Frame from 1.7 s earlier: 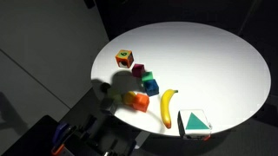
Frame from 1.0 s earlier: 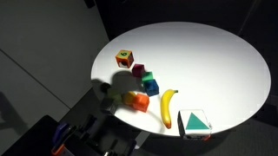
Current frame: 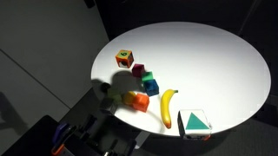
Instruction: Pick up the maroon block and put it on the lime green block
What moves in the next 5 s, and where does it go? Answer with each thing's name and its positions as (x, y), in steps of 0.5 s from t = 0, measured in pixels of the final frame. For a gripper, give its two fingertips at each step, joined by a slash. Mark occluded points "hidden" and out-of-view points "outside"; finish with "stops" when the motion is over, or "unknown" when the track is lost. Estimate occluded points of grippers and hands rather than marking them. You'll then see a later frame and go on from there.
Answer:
gripper: (124, 2)/(93, 8) (124, 3)/(95, 8) outside/(103, 3) (136, 10)/(112, 10) (141, 20)/(118, 18) (142, 21)/(120, 20) (142, 26)/(120, 24) (143, 41)/(122, 38) (144, 51)/(126, 48) (147, 54)/(130, 51) (147, 55)/(131, 52)

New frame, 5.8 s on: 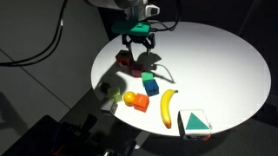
maroon block: (138, 71) (138, 71) (138, 71) (138, 71) (138, 71) (138, 70) (137, 70) (137, 67) (136, 64) (137, 65) (140, 70)
gripper: (147, 55)/(131, 53) (146, 59)/(130, 56) (147, 63)/(131, 60) (146, 66)/(130, 63) (145, 68)/(130, 66) (143, 71)/(134, 69) (143, 70)/(134, 69) (142, 67)/(133, 66) (142, 63)/(133, 62) (143, 65)/(133, 63) (146, 70)/(137, 68)

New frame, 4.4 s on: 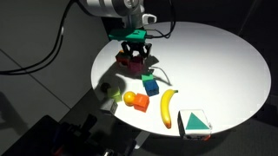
maroon block: (136, 64) (139, 69) (142, 71) (144, 70) (144, 70) stops
gripper: (142, 64)/(133, 62) (145, 70)/(136, 67) (149, 71)/(139, 69) (150, 71)/(140, 69) (151, 71)/(141, 68) (150, 71)/(141, 68) (153, 71)/(139, 67) (154, 71)/(138, 66) (153, 67)/(137, 63) (148, 61)/(132, 57) (137, 56)/(120, 53)

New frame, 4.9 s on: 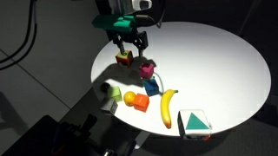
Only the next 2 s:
gripper: (140, 57)/(123, 54) (129, 54)/(111, 51) (119, 47)/(100, 44) (115, 40)/(96, 37) (115, 39)/(96, 37)

